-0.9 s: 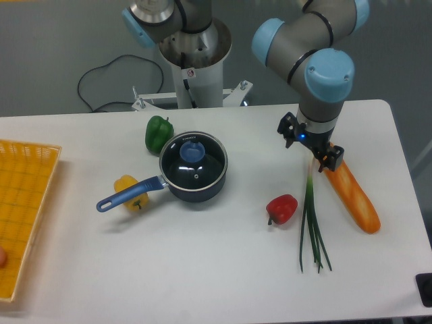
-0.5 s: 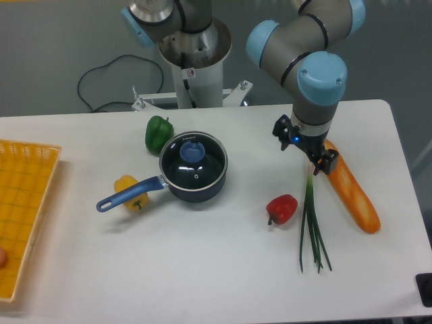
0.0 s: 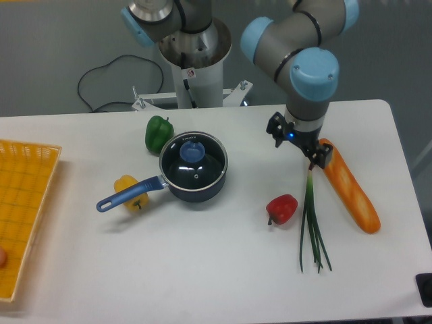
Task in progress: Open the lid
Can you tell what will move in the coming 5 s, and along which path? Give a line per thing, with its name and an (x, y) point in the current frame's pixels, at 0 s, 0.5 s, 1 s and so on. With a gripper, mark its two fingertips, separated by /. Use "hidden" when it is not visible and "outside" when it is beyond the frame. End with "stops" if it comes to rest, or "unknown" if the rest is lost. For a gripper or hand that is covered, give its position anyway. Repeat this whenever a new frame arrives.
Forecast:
gripper: (311, 168)/(280, 147) (289, 138)/(256, 122) (235, 133)/(200, 124) (213, 141)/(179, 133) (213, 143)/(179, 135) (218, 150)/(185, 141) (217, 152)/(183, 144) (210, 154)/(177, 146) (211, 157)/(178, 148) (210, 159)/(177, 151) (206, 159)/(180, 152)

